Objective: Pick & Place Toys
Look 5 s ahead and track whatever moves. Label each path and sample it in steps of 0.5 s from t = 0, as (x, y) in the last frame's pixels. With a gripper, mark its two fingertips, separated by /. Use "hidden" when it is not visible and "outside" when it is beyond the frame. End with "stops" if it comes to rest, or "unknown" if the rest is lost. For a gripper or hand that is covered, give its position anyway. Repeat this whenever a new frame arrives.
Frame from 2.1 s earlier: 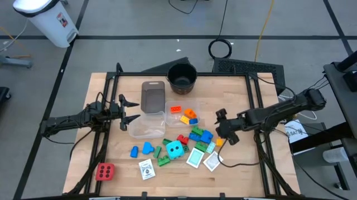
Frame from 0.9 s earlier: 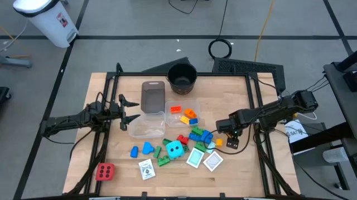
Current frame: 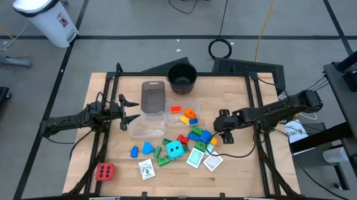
yellow rounded block: hidden (215, 129) (211, 126) (191, 118) (182, 118) (173, 120) stops
yellow block: (214, 141) (214, 141) (214, 141) (214, 141) (214, 141) (214, 141) (214, 141) (214, 141) hidden (201, 122) (186, 113)
robot's right gripper: (218, 133)/(217, 124) (217, 131)/(217, 126) (211, 127)/(211, 123) (191, 119)/(191, 115) (183, 118)/(184, 109) (200, 135)/(199, 121) (213, 146)/(212, 135) (212, 139)/(213, 133) (214, 135)/(214, 131) (194, 122)/(195, 118) (182, 114)/(183, 109)

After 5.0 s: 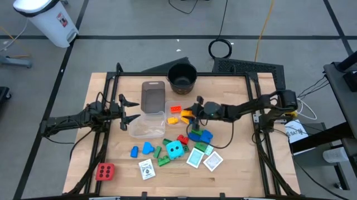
large blue block: (206, 137) (206, 137) (206, 136) (214, 131) (220, 124) (220, 123) (219, 124) (214, 122) (205, 120) (196, 118) (191, 118)
robot's right gripper: (182, 114)/(183, 109) (191, 125)/(191, 115) (207, 144)/(206, 135) (218, 133)/(219, 126) (215, 124)/(218, 116) (217, 125)/(222, 114) (217, 128)/(221, 119) (207, 123)/(209, 115) (190, 120)/(191, 111) (187, 118)/(188, 106) (197, 133)/(196, 120)

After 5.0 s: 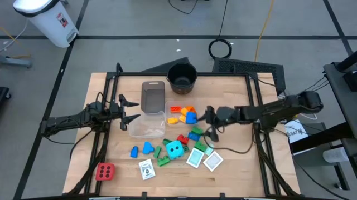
light turquoise block: (210, 149) (209, 149) (209, 149) (209, 149) (209, 147) (210, 138) (213, 135) (215, 132) (214, 132) (204, 125) (196, 116)
robot's right gripper: (197, 133)/(196, 120) (200, 137)/(202, 126) (197, 135)/(199, 127) (204, 144)/(203, 138) (210, 149)/(209, 144) (215, 135)/(216, 133) (212, 137)/(212, 132) (216, 136)/(217, 127) (217, 134)/(217, 130) (204, 132)/(204, 128) (195, 115)/(195, 112)

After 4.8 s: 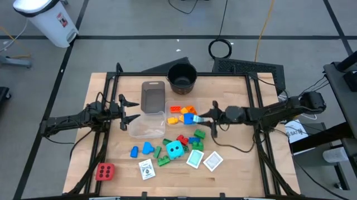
large blue block: (190, 118) (190, 118) (183, 119) stops
light turquoise block: (198, 119) (194, 112) (193, 116) stops
robot's left gripper: (139, 104)/(140, 115) (139, 104)/(140, 115) (139, 104)/(140, 115) (139, 104)/(140, 115) (139, 104)/(140, 115) (139, 104)/(140, 115) (138, 103)/(139, 113) (136, 100)/(135, 110) (139, 105)/(138, 113) (137, 135)/(144, 139) (132, 150)/(141, 152)
robot's right gripper: (197, 120)/(198, 116) (193, 113)/(193, 108) (194, 115)/(195, 105) (214, 118)/(214, 109) (227, 114)/(228, 105) (230, 114)/(231, 104) (226, 109)/(229, 100) stops

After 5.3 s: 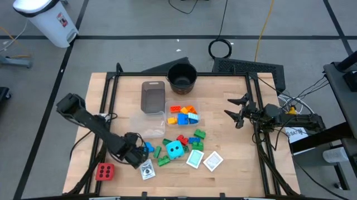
blue rounded block: hidden hidden hidden (151, 131) (169, 113) (176, 107) (175, 109) (171, 114) stops
robot's left gripper: (130, 151)/(140, 152) (129, 152)/(139, 154) (133, 152)/(138, 153) (151, 131)/(154, 133) (172, 111)/(175, 115) (175, 107)/(178, 110) (173, 106)/(179, 111) (165, 109)/(170, 116) (152, 145)/(158, 152) (144, 152)/(153, 157) (144, 152)/(152, 156)

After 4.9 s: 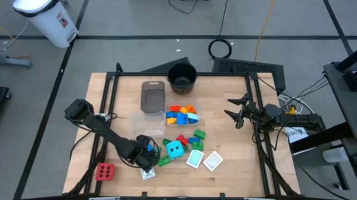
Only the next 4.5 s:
sky-blue T-shaped block: (148, 148) hidden hidden hidden hidden hidden hidden (162, 140) (179, 113) (180, 101)
robot's left gripper: (143, 151)/(153, 154) (141, 161)/(149, 166) (137, 152)/(144, 158) (147, 149)/(152, 158) (144, 151)/(147, 160) (144, 154)/(145, 158) (146, 153)/(148, 156) (168, 136)/(170, 139) (181, 106)/(184, 109) (180, 96)/(185, 100)

